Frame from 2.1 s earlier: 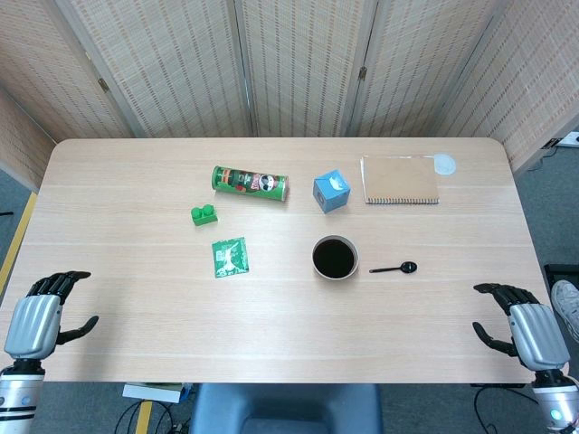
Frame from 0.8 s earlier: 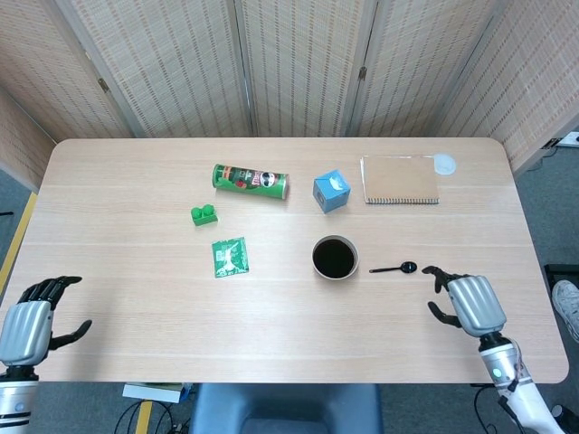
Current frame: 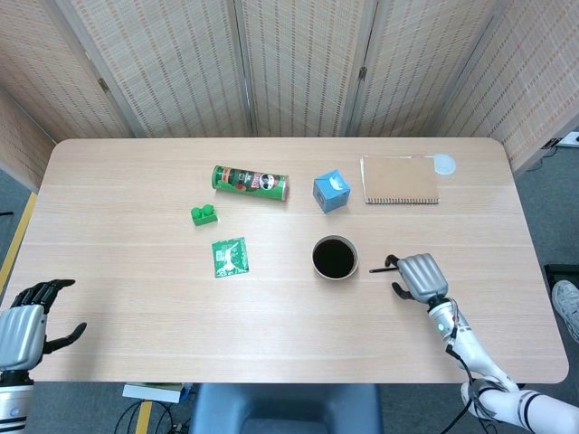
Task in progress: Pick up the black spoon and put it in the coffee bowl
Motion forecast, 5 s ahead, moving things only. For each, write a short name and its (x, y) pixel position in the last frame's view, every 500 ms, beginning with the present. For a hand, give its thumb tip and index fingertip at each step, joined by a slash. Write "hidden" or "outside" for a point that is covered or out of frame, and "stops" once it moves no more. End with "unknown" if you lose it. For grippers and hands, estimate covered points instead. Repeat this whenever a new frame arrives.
black spoon: (395, 269) (395, 269) (395, 269) (395, 269) (395, 269) (397, 268) (401, 263) (389, 257) (344, 258) (328, 255) (329, 254)
left robot hand: (85, 324)/(74, 281) (85, 324)/(74, 281) (83, 324)/(72, 281) (82, 325)/(71, 282) (81, 326)/(71, 284) (82, 326)/(71, 284) (84, 325)/(73, 283) (84, 325)/(73, 282) (81, 325)/(70, 282) (75, 327)/(63, 284) (74, 328)/(62, 285)
right robot hand: (394, 284)/(386, 265) (383, 278)/(378, 265) (377, 275)/(374, 266) (374, 274)/(372, 269) (374, 273)/(372, 269) (375, 272)/(374, 268) (380, 267)/(380, 262) (369, 259)/(368, 256) (326, 259)/(324, 254) (312, 251)/(310, 247) (313, 249)/(312, 245)

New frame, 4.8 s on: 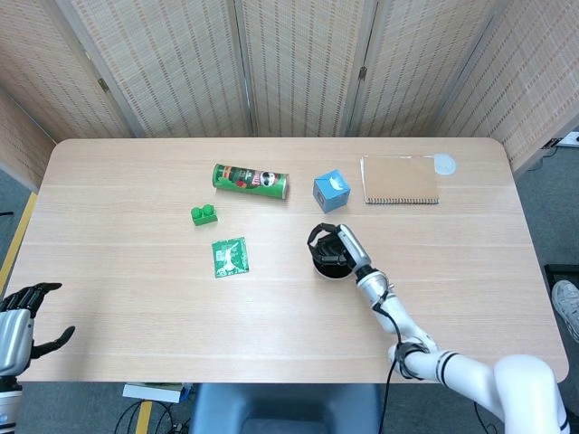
black spoon: (327, 253) (331, 255) (334, 250) (328, 254) (338, 254) (332, 257) (331, 257) (332, 253) (323, 259) stops
left robot hand: (73, 327)/(61, 285) (74, 328)/(62, 286) (74, 328)/(62, 286) (74, 330)/(61, 287) (77, 329)/(66, 287) (74, 331)/(63, 288) (73, 332)/(61, 289) (73, 331)/(61, 289) (74, 331)/(62, 288) (75, 325)/(63, 283) (84, 319)/(73, 277)
right robot hand: (310, 247)/(308, 242) (317, 252)/(315, 248) (320, 244)/(317, 240) (313, 250)/(310, 245) (326, 251)/(324, 247) (318, 255)/(315, 251) (316, 254)/(314, 250) (317, 248)/(315, 244) (310, 258)/(307, 240) (333, 259)/(326, 230) (396, 269)/(391, 236)

